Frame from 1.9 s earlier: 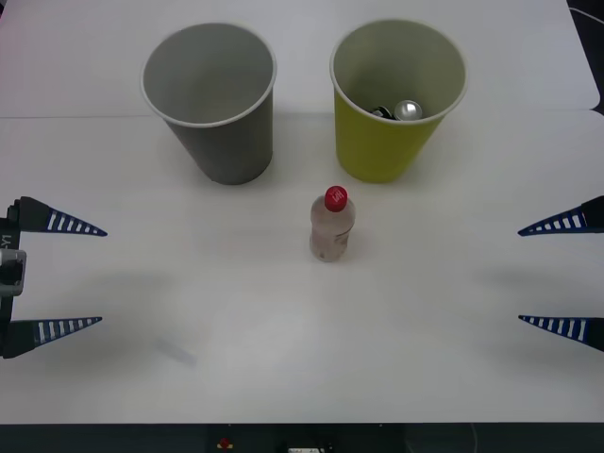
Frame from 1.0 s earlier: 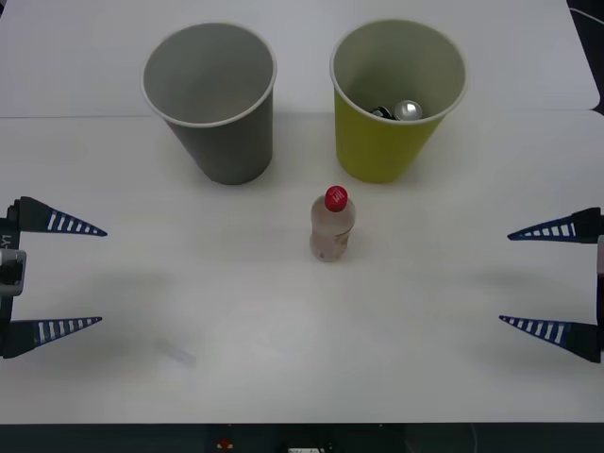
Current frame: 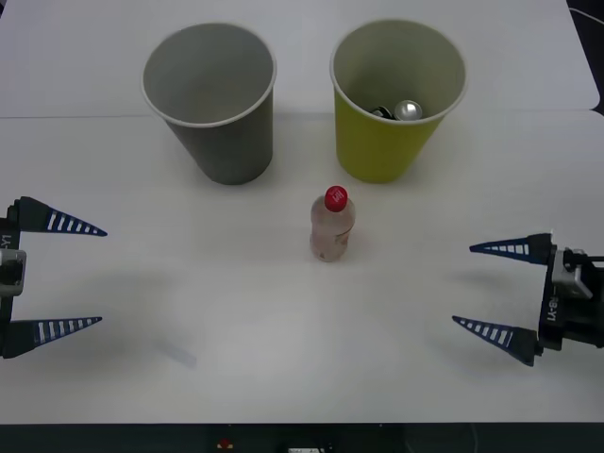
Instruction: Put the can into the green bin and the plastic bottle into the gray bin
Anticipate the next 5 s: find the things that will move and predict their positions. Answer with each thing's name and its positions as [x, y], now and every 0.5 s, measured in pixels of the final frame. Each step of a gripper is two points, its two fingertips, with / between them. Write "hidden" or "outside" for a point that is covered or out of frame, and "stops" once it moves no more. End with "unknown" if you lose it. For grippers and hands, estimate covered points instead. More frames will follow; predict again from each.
robot's right gripper: [457, 316]/[472, 252] [440, 312]/[455, 252] [411, 307]/[430, 251] [391, 301]/[412, 248] [373, 290]/[396, 239] [354, 280]/[379, 230] [340, 267]/[367, 219] [320, 252]/[351, 207] [307, 242]/[339, 197] [297, 237]/[328, 194] [307, 218]/[315, 207]

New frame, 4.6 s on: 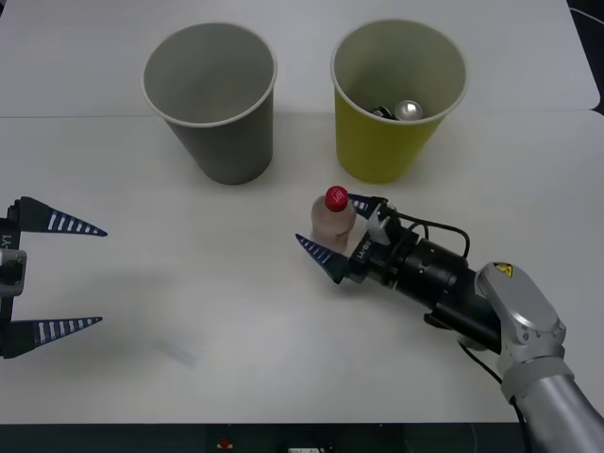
plastic bottle with red cap: [332, 226] [339, 227] [346, 228] [354, 229] [384, 231] [413, 234] [442, 239] [467, 246] [482, 250] [480, 244] [451, 205]
robot's right gripper: [298, 233]/[325, 197] [307, 217]/[314, 207] [308, 217]/[316, 206] [334, 224]/[341, 212] [366, 229]/[372, 216] [395, 232]/[400, 218] [422, 243]/[427, 229] [450, 251]/[455, 235] [462, 254]/[467, 237] [455, 247]/[462, 229] [424, 210]/[430, 193]

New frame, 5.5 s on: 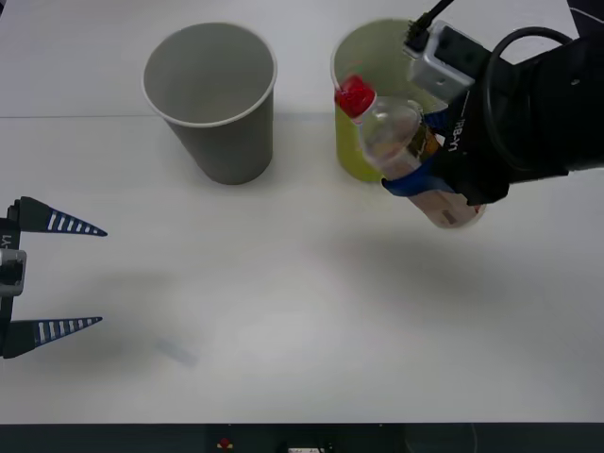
plastic bottle with red cap: [413, 157] [369, 114] [318, 81] [273, 49] [240, 28] [212, 20] [197, 22] [201, 48] [208, 88] [210, 108] [211, 109]
robot's right gripper: [385, 163]/[391, 146] [342, 119]/[350, 103] [293, 86]/[301, 72] [250, 47]/[261, 34] [213, 14]/[225, 4] [192, 13]/[204, 4] [177, 11]/[189, 2] [171, 14]/[184, 5] [148, 25]/outside [149, 25]/outside [149, 17]/outside

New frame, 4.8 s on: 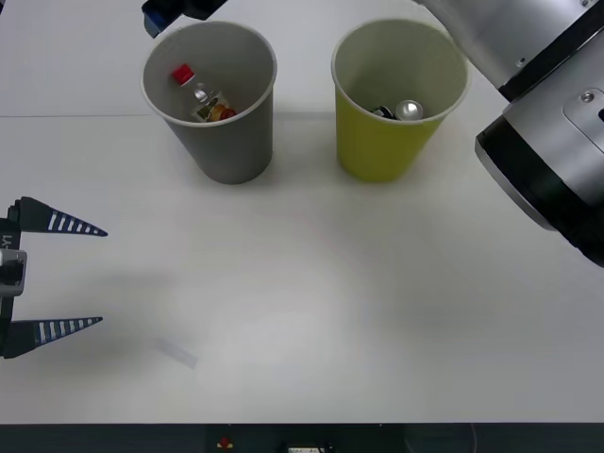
robot's right gripper: [149, 23]/outside [159, 18]/outside [183, 30]/outside [210, 59]/outside [250, 123]/[287, 53] [292, 183]/[325, 111] [329, 225]/[356, 155] [368, 261]/[388, 191] [410, 288]/[424, 215] [451, 293]/[465, 217] [497, 307]/[505, 228]

